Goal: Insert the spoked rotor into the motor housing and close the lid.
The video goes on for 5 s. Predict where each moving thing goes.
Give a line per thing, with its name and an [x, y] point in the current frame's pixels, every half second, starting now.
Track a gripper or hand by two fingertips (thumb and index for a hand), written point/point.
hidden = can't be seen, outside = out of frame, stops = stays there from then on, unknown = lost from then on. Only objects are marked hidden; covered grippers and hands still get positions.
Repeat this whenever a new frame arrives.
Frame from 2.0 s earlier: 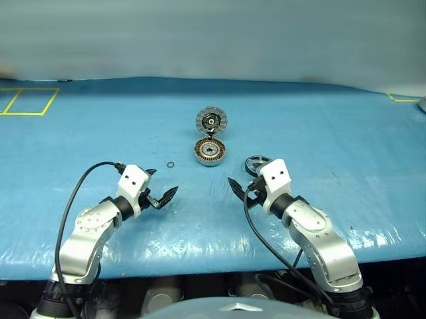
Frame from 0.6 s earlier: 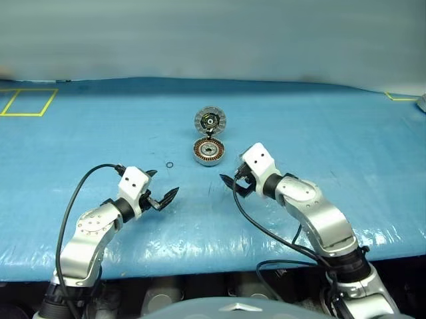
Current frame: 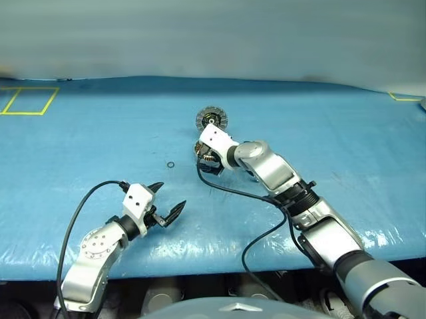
motor housing with copper coils: [209, 152] [209, 152] [206, 158] [201, 182] [202, 191] stops
round grey motor lid: [210, 120] [210, 120] [204, 126] [203, 148] [206, 157] stops
small dark washer ring: [170, 165] [170, 165] [170, 165] [170, 165] [170, 165] [170, 165] [170, 165] [170, 165] [169, 165] [164, 171] [173, 177]
left gripper: [164, 183]/[186, 200] [164, 184]/[186, 201] [164, 183]/[187, 200] [159, 182]/[182, 198] [159, 180]/[182, 197] [160, 178]/[181, 195] [159, 170]/[180, 185] [158, 162]/[178, 174] [162, 157]/[180, 167] [161, 165]/[171, 171] [170, 171]/[176, 178]
right gripper: [198, 166]/[209, 144] [198, 171]/[208, 148] [198, 168]/[204, 154] [192, 193]/[198, 179] [190, 203]/[197, 187] [189, 208]/[199, 183] [199, 203]/[213, 183] [210, 199]/[228, 183] [212, 198]/[232, 184] stops
human hand: outside outside outside outside outside outside outside [280, 181]/[242, 159] [283, 179]/[246, 155] [341, 222]/[317, 197] [422, 292]/[414, 267]

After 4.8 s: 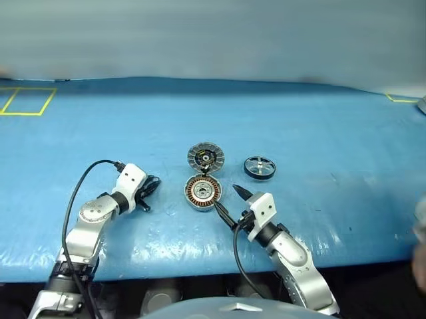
small dark washer ring: [156, 179] [198, 172] [204, 183] [206, 189] stops
left gripper: [154, 175]/[161, 180] [194, 165]/[198, 175] [201, 176]/[205, 184] [204, 184]/[207, 191] [202, 185]/[206, 191] [203, 184]/[206, 193] [201, 180]/[207, 198] [193, 189]/[197, 197] [186, 200]/[188, 202] [185, 207]/[187, 209] [185, 207]/[188, 209]
right gripper: [212, 199]/[232, 184] [211, 205]/[230, 189] [215, 204]/[234, 189] [218, 204]/[236, 189] [218, 204]/[236, 188] [217, 204]/[236, 189] [217, 203]/[236, 187] [220, 193]/[236, 177] [217, 185]/[224, 174] [206, 186]/[207, 181] [201, 189]/[203, 187]

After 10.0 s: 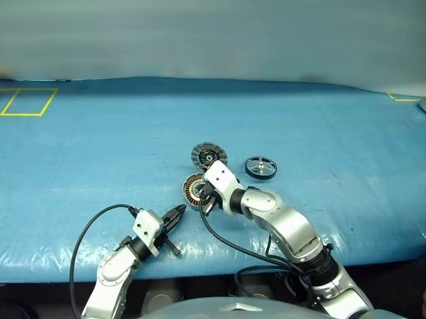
right gripper: [198, 192]/[199, 189] [198, 193]/[199, 190] [198, 192]/[199, 189] [198, 191]/[200, 188] [198, 190]/[199, 187] [199, 192]/[200, 189] [199, 191]/[200, 188] [199, 190]/[201, 187] [204, 189]/[205, 187] [207, 184]/[208, 181] [207, 186]/[209, 184]

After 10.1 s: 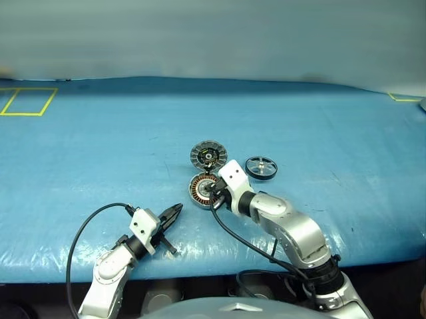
spoked rotor with black rim: [260, 167] [260, 167] [260, 167] [261, 167] [264, 167] [282, 195] [289, 215] stops
right gripper: [206, 188]/[208, 185] [212, 181]/[214, 179] [263, 166]/[265, 164] [259, 168]/[260, 164] [256, 168]/[257, 164] [254, 167]/[255, 163] [252, 166]/[253, 163] [260, 171]/[262, 168] [271, 188]/[273, 185] [278, 201]/[280, 198] [280, 207]/[282, 204]
human hand: outside outside [401, 294]/[390, 264] [312, 203]/[291, 187] [279, 169]/[254, 158] [299, 200]/[274, 184] [330, 229]/[308, 196] outside outside outside outside

